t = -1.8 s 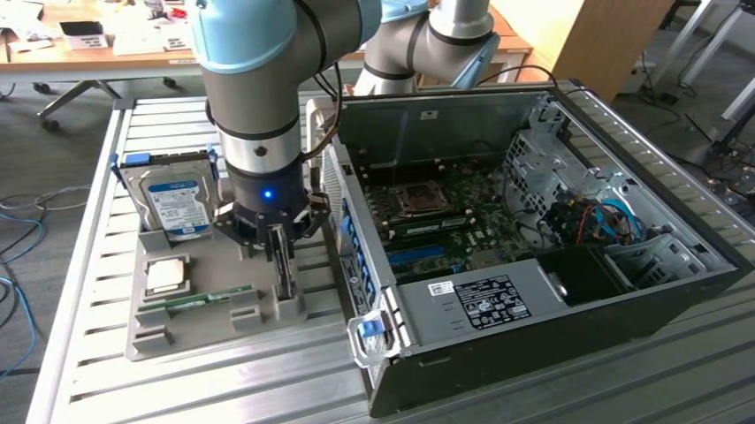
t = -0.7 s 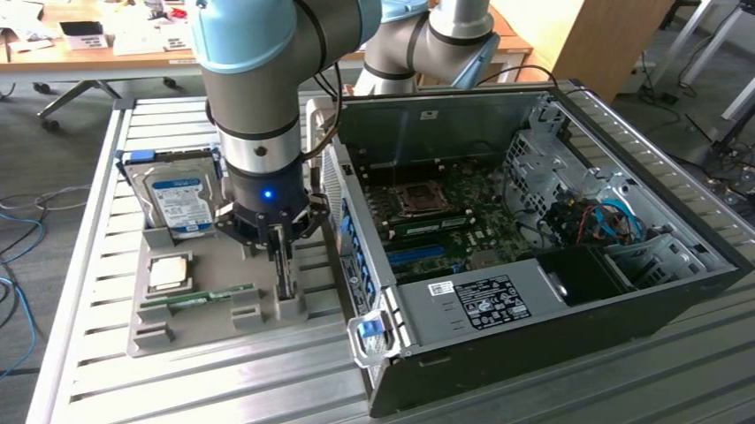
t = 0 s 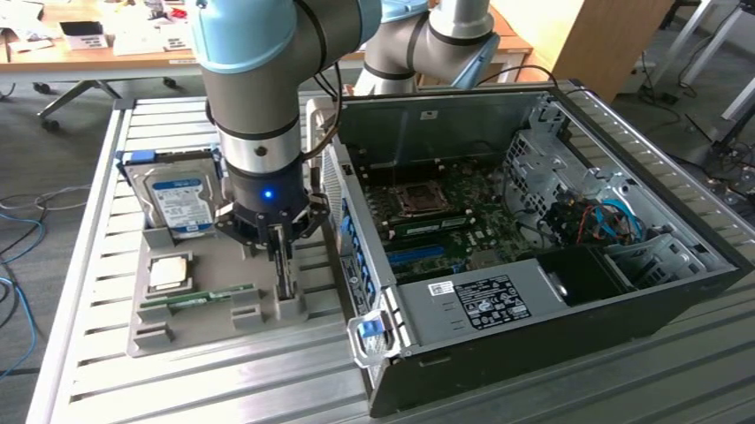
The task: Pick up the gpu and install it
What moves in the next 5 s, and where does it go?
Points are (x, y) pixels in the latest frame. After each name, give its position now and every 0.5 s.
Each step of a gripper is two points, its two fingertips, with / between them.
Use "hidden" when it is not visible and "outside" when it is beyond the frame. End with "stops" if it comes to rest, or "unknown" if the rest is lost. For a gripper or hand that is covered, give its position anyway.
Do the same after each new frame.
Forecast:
black graphics card: (278, 246) (278, 246) (278, 246) (278, 245) (278, 245) (278, 244) (278, 242) (277, 238) (277, 233) stops
gripper: (287, 256)/(273, 257) (287, 255)/(273, 257) (286, 255)/(273, 257) (286, 255)/(273, 257) (286, 255)/(273, 258) (286, 254)/(273, 257) (286, 250)/(272, 252) (285, 245)/(272, 248) (285, 241)/(271, 243) stops

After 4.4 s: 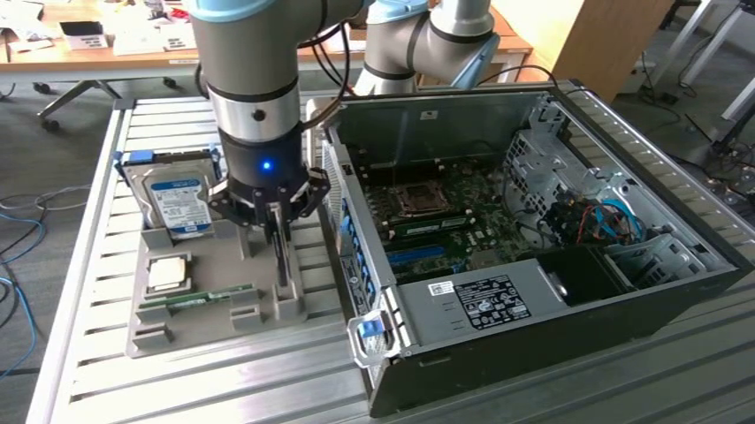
black graphics card: (277, 230) (277, 229) (277, 228) (277, 228) (277, 226) (277, 222) (277, 219) (276, 215) (276, 211) (275, 203) (274, 195)
gripper: (284, 238)/(270, 240) (284, 236)/(270, 238) (284, 236)/(270, 238) (284, 236)/(270, 238) (284, 233)/(270, 236) (284, 231)/(270, 233) (283, 227)/(269, 230) (283, 223)/(268, 225) (282, 218)/(268, 220) (282, 210)/(267, 213) (281, 202)/(265, 204)

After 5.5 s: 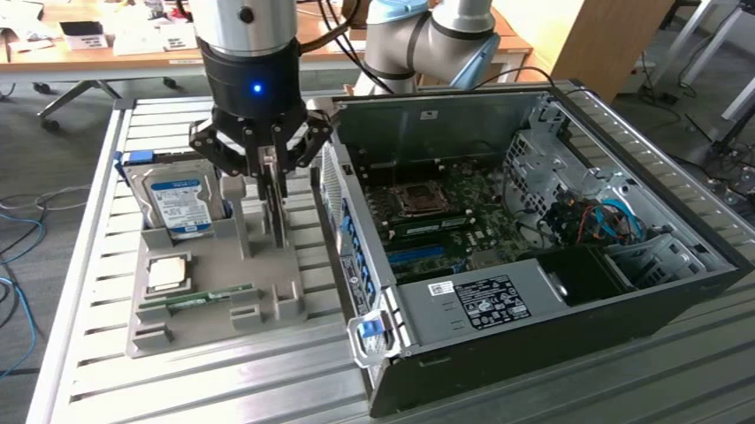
black graphics card: (274, 186) (273, 184) (272, 183) (272, 181) (272, 175) (271, 168) (270, 162) (270, 156) (269, 149) (268, 142) (267, 135)
gripper: (280, 194)/(264, 196) (280, 192)/(264, 194) (280, 192)/(264, 194) (280, 190)/(264, 192) (279, 184)/(263, 186) (279, 178)/(262, 180) (278, 172)/(262, 174) (278, 166)/(261, 168) (277, 159)/(260, 161) (276, 152)/(259, 154) (276, 146)/(258, 148)

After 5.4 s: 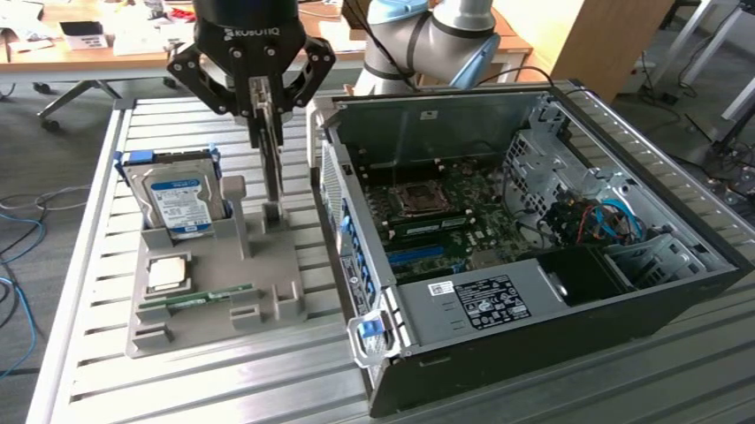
black graphics card: (267, 130) (266, 127) (266, 125) (266, 124) (269, 124) (273, 124) (278, 124) (283, 123) (289, 123) (294, 122) (300, 122)
gripper: (275, 142)/(257, 144) (275, 137)/(257, 139) (275, 136)/(257, 138) (276, 136)/(258, 138) (277, 136)/(259, 138) (281, 136)/(263, 137) (286, 135)/(268, 137) (290, 135)/(273, 137) (295, 134)/(278, 136) (301, 134)/(283, 136) (306, 133)/(289, 135)

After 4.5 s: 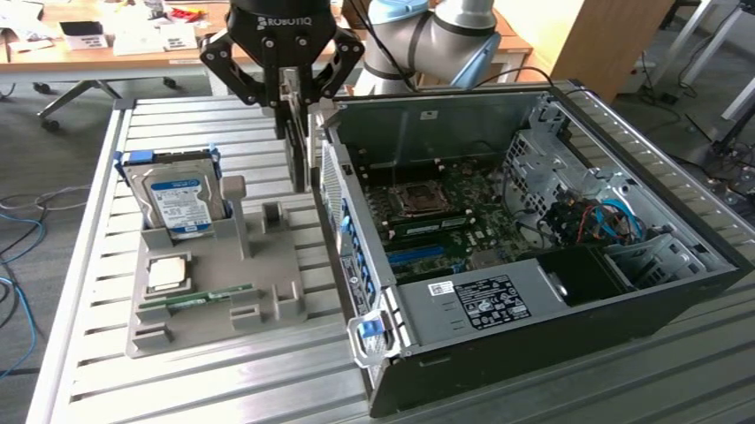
black graphics card: (294, 122) (300, 122) (306, 122) (312, 122) (317, 122) (321, 122) (325, 121) (332, 121) (340, 121) (349, 121) (358, 120)
gripper: (301, 134)/(283, 136) (306, 133)/(289, 135) (312, 133)/(295, 135) (317, 132)/(300, 134) (317, 132)/(300, 134) (319, 132)/(302, 134) (325, 132)/(308, 133) (333, 131)/(316, 133) (341, 130)/(324, 132) (349, 130)/(333, 131) (358, 129)/(341, 130)

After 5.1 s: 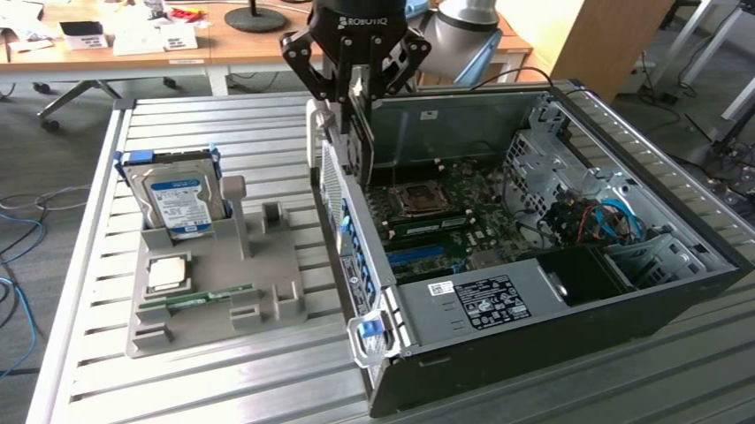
black graphics card: (360, 120) (367, 120) (375, 120) (381, 120) (386, 120) (392, 120) (398, 120) (403, 120) (408, 119) (414, 119) (422, 119)
gripper: (359, 129)/(343, 130) (367, 128)/(351, 130) (376, 127)/(360, 129) (384, 127)/(369, 128) (392, 126)/(376, 127) (396, 125)/(381, 127) (397, 125)/(381, 127) (402, 125)/(387, 126) (407, 124)/(391, 126) (412, 124)/(397, 125) (420, 123)/(405, 125)

